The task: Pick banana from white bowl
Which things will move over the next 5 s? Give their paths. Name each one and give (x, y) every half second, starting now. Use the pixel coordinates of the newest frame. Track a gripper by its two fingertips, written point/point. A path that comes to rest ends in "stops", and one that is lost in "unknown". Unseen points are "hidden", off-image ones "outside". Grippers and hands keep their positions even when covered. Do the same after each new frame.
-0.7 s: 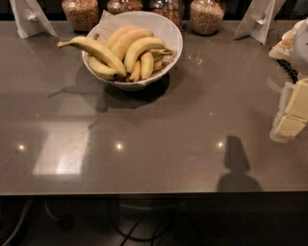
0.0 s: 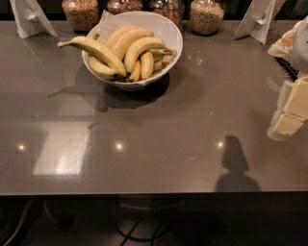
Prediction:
robot gripper: (279, 135)/(274, 135) (245, 120)/(241, 121) (210, 106)/(206, 107) (186, 97)/(183, 98) (186, 96)/(182, 97) (165, 89)/(161, 88) (144, 82)/(140, 80) (124, 76)/(121, 73) (108, 70)/(105, 66) (96, 63)/(93, 58) (91, 59)/(89, 54)

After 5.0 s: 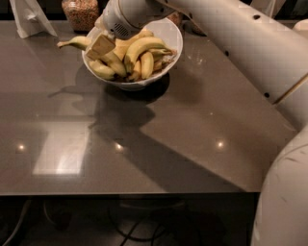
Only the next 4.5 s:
long yellow banana: (98, 51) (98, 51) (98, 51) (98, 51) (98, 51) (100, 52) (106, 53) (119, 49) (132, 49) (139, 50)
robot gripper: (91, 59)/(89, 54) (91, 59)/(90, 52) (91, 59)/(92, 50) (91, 59)/(94, 49) (91, 58)/(96, 47) (93, 57)/(99, 47) (99, 58)/(103, 48) (111, 52)/(118, 46) (124, 51)/(133, 45) (131, 51)/(141, 46)

